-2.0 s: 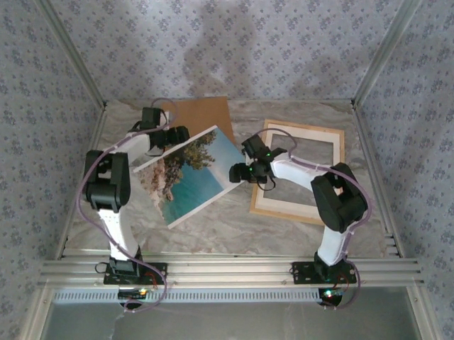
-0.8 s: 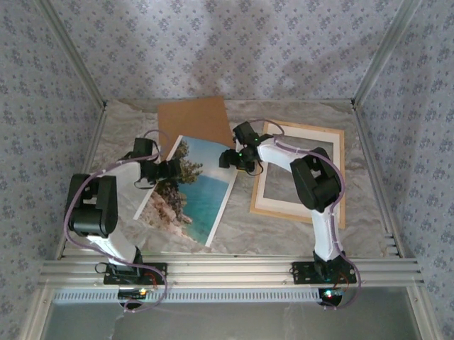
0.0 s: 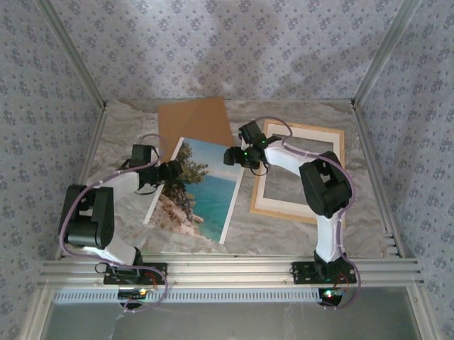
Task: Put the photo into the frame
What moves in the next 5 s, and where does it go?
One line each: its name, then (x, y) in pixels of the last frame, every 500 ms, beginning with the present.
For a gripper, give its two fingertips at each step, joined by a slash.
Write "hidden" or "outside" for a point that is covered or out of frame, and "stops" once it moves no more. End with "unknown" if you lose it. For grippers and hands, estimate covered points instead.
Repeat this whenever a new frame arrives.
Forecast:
coastal landscape photo: (199, 186) (199, 186) (199, 186) (199, 186) (198, 184) (198, 182) (197, 183) (200, 182) (207, 168) (208, 160) (210, 152)
robot's left gripper: (168, 177)/(181, 170) (164, 170)/(177, 163) (165, 172)/(179, 165) (166, 171)/(179, 164) (166, 171)/(179, 164) (166, 171)/(179, 164) (166, 171)/(179, 164) (167, 170)/(180, 164) (209, 158)/(226, 161) (225, 163)/(239, 169) (229, 164)/(234, 167)
robot's right gripper: (227, 161)/(243, 164) (231, 162)/(248, 164) (234, 156)/(250, 158) (235, 153)/(249, 158) (236, 152)/(244, 156) (236, 152)/(243, 155) (234, 151)/(241, 156) (239, 154)/(240, 154) (244, 131)/(244, 131) (242, 125)/(243, 125) (243, 125)/(244, 126)

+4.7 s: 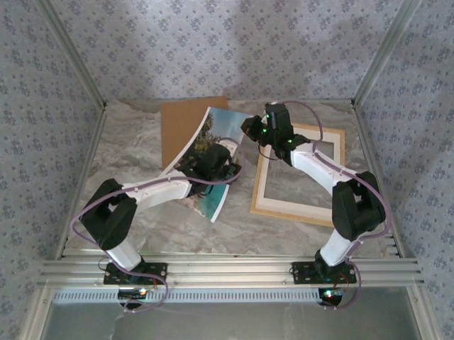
coastal landscape photo: (209, 157) (211, 149) (214, 141) (226, 130) (238, 118) (232, 114) (228, 109) (231, 117) (268, 156) (287, 168) (293, 167)
robot's left gripper: (227, 163)/(237, 167) (230, 165)/(233, 166) (224, 159)/(225, 159) (213, 122)/(213, 122) (216, 123)/(216, 123) (198, 117)/(198, 117) (188, 114)/(188, 114) (189, 121)/(191, 120) (189, 145)/(197, 142) (191, 152)/(201, 149) (192, 152)/(201, 150)
robot's right gripper: (243, 125)/(243, 125) (244, 126)/(244, 126) (243, 117)/(252, 123) (264, 108)/(284, 106) (265, 118)/(278, 112) (258, 117)/(262, 114) (265, 112)/(267, 110) (269, 114)/(269, 114) (297, 146)/(297, 147) (320, 159)/(321, 159) (325, 157)/(325, 157)

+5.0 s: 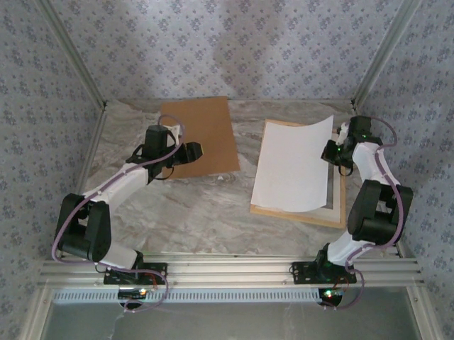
brown backing board: (199, 136) (199, 136) (199, 136) (199, 136) (199, 136) (199, 136) (199, 136) (199, 136) (198, 141) (198, 149) (198, 149)
robot's left gripper: (192, 152)/(201, 150) (192, 153)/(202, 150) (192, 154)/(202, 152) (192, 154)/(202, 151) (192, 154)/(202, 152) (189, 155)/(200, 152) (173, 153)/(187, 148) (202, 144)/(215, 142) (205, 162)/(218, 162) (200, 183)/(213, 183) (157, 137)/(171, 131)
robot's right gripper: (325, 157)/(325, 157) (328, 156)/(328, 157) (329, 157)/(329, 157) (329, 161)/(329, 161) (326, 162)/(332, 164) (335, 163)/(347, 168) (267, 142)/(288, 138) (252, 149)/(272, 144) (258, 148)/(278, 145) (250, 153)/(270, 150) (229, 142)/(247, 145)

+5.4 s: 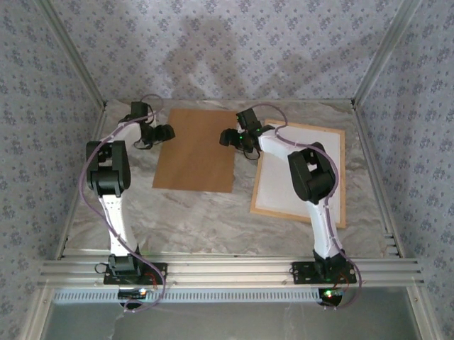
robot's left gripper: (159, 142)/(172, 136) (161, 143)/(173, 138) (165, 144)/(177, 140) (167, 155)/(177, 148) (166, 151)/(173, 142) (167, 137)/(171, 128) (166, 140)/(168, 129) (168, 139)/(168, 129) (169, 139)/(172, 131) (174, 146)/(175, 139) (172, 149)/(174, 142)
robot's right gripper: (223, 141)/(239, 145) (223, 143)/(237, 148) (225, 143)/(237, 148) (228, 146)/(240, 152) (229, 145)/(240, 152) (229, 145)/(240, 152) (229, 144)/(240, 152) (229, 145)/(241, 153) (230, 146)/(241, 153) (226, 149)/(237, 158) (228, 151)/(239, 159)

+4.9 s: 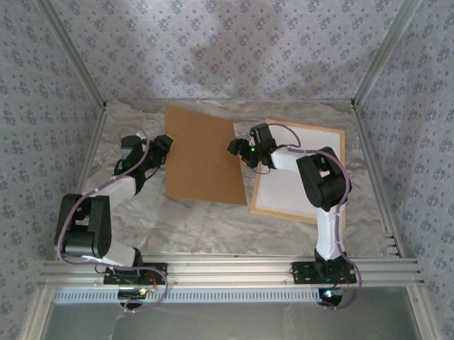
coastal landscape photo: (301, 171) (301, 171) (301, 171) (301, 171) (301, 171) (301, 171) (294, 172) (280, 173) (252, 175) (246, 176) (246, 176)
brown backing board: (203, 157) (199, 161) (201, 161) (203, 161) (200, 152) (197, 140) (200, 139) (208, 143) (228, 159) (241, 164) (244, 164)
wooden picture frame: (302, 171) (302, 171) (302, 171) (302, 171) (302, 171) (302, 171) (294, 172) (280, 173) (251, 176) (245, 176) (245, 176)
robot's left gripper: (172, 146)/(174, 139) (171, 156)/(174, 147) (169, 158)/(173, 148) (170, 156)/(171, 153) (166, 146)/(166, 146) (161, 135)/(161, 135) (167, 136)/(167, 136) (170, 137)/(170, 137) (191, 146)/(191, 146) (211, 153)/(212, 153) (213, 152)/(214, 152)
robot's right gripper: (228, 150)/(239, 158) (226, 153)/(237, 161) (225, 151)/(236, 159) (224, 152)/(235, 160) (241, 136)/(254, 143) (330, 135)/(346, 149) (331, 148)/(346, 162) (307, 151)/(320, 164) (283, 146)/(294, 157) (297, 141)/(309, 153) (297, 143)/(308, 155)

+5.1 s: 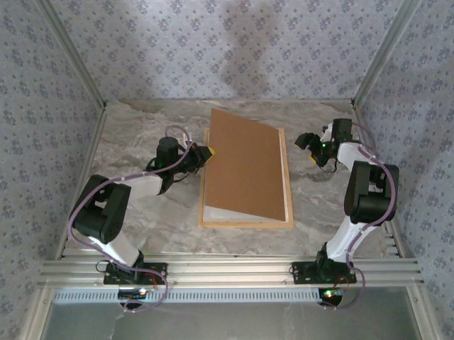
brown backing board: (245, 164) (246, 166) (246, 168) (247, 169) (247, 171) (247, 173) stops
robot's left gripper: (214, 152)/(214, 152) (215, 154)/(216, 153) (216, 154)/(216, 154) (216, 157)/(218, 155) (212, 166)/(219, 160) (210, 170)/(220, 163) (206, 170)/(219, 164) (204, 167)/(217, 162) (199, 158)/(213, 154) (206, 149)/(220, 145) (206, 145)/(221, 143)
robot's right gripper: (296, 144)/(308, 156) (296, 145)/(308, 157) (296, 145)/(308, 157) (295, 146)/(307, 157) (294, 147)/(305, 159) (293, 149)/(304, 160) (292, 149)/(304, 161) (291, 150)/(303, 161) (280, 151)/(295, 160) (276, 149)/(290, 157) (274, 150)/(288, 158)

